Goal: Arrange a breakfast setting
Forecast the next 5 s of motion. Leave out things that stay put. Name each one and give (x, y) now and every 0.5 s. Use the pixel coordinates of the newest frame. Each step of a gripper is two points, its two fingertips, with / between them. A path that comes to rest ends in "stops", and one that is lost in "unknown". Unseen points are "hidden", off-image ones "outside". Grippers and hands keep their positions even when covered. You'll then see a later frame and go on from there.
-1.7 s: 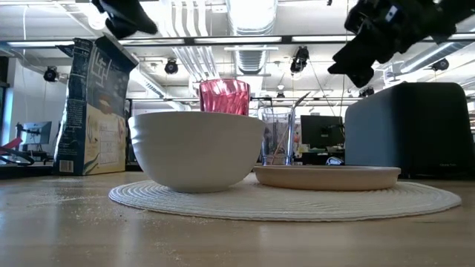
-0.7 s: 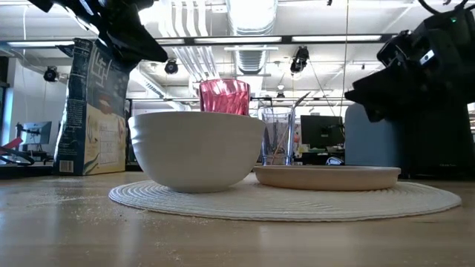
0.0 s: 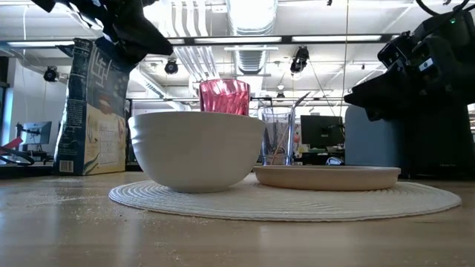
robot's left gripper: (172, 51)/(171, 49) (147, 101)/(148, 100) (117, 121)/(129, 115) (75, 110)/(99, 109) (54, 104)/(81, 111) (57, 105)/(87, 112) (62, 115)/(91, 123) (69, 132)/(98, 137) (75, 133)/(104, 137) (78, 136)/(107, 138) (83, 137)/(112, 139)

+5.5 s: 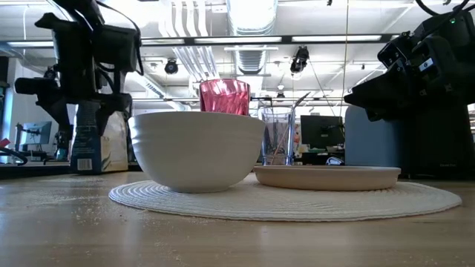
blue Life cereal box: (100, 108) (99, 108) (101, 108) (101, 108) (101, 108) (101, 108) (103, 108) (111, 108) (120, 106) (125, 94) (129, 82)
robot's left gripper: (71, 131)/(101, 135) (69, 130)/(99, 137) (68, 117)/(97, 128) (62, 120)/(92, 129) (74, 123)/(103, 130) (85, 120)/(112, 126) (87, 127)/(114, 130) (96, 129)/(112, 131) (110, 125)/(125, 128) (119, 106)/(133, 111) (117, 80)/(128, 89)

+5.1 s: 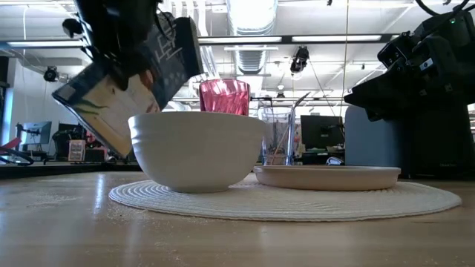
blue Life cereal box: (130, 80) (119, 53) (108, 26) (83, 14) (54, 2) (69, 0) (95, 0) (107, 0) (111, 0) (111, 0) (123, 2)
robot's left gripper: (114, 79)/(124, 87) (105, 50)/(114, 49) (91, 15)/(98, 4) outside outside outside outside outside outside outside outside

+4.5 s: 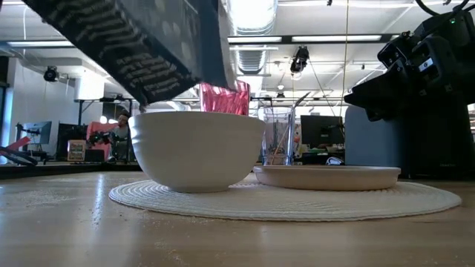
blue Life cereal box: (111, 0) (123, 2) (133, 2) (140, 0) (148, 0) (160, 1) (174, 2) (170, 0) (158, 1) (160, 4) (129, 11)

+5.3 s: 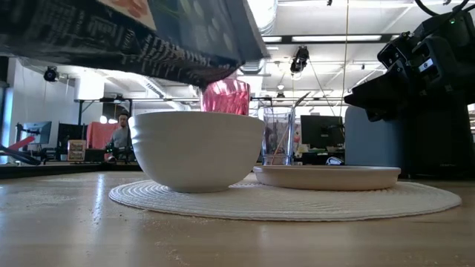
blue Life cereal box: (111, 15) (72, 15) (78, 42) (87, 69) (88, 88) (88, 96) (90, 102) (90, 107) stops
robot's left gripper: outside outside outside (57, 61)/(64, 59) (75, 95)/(90, 97) (86, 112)/(103, 117) (85, 117)/(103, 124) (77, 120)/(99, 129) (67, 119)/(97, 132) (46, 119)/(79, 137) (61, 118)/(94, 134)

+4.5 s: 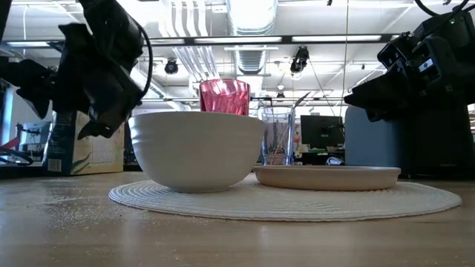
robot's left gripper: (46, 119)/(79, 137) (61, 118)/(94, 134) (94, 82)/(124, 84) (113, 39)/(143, 19) (136, 24)/outside outside outside outside outside outside outside
robot's right gripper: (352, 93)/(346, 100) (352, 93)/(346, 100) (352, 93)/(346, 100) (352, 93)/(346, 100) (352, 93)/(345, 100) (349, 89)/(344, 98) (346, 81)/(343, 94) (332, 35)/(333, 49) (394, 35)/(401, 47) outside outside

